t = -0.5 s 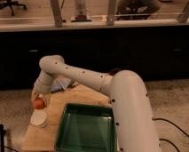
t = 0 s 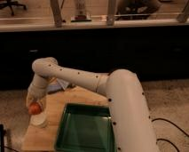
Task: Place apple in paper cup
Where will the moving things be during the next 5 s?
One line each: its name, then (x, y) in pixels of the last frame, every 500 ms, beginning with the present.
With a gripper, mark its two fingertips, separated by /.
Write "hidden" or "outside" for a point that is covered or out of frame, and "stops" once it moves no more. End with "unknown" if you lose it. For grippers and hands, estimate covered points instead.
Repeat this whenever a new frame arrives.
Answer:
red apple: (35, 109) (34, 110) (33, 111) (38, 119) stops
robot's right gripper: (32, 110)/(30, 109) (36, 114)/(22, 110) (42, 115)/(17, 108) (42, 115)/(17, 108) (41, 114)/(17, 108) (42, 114)/(17, 108) (44, 113)/(20, 107) (46, 112)/(23, 105) stops

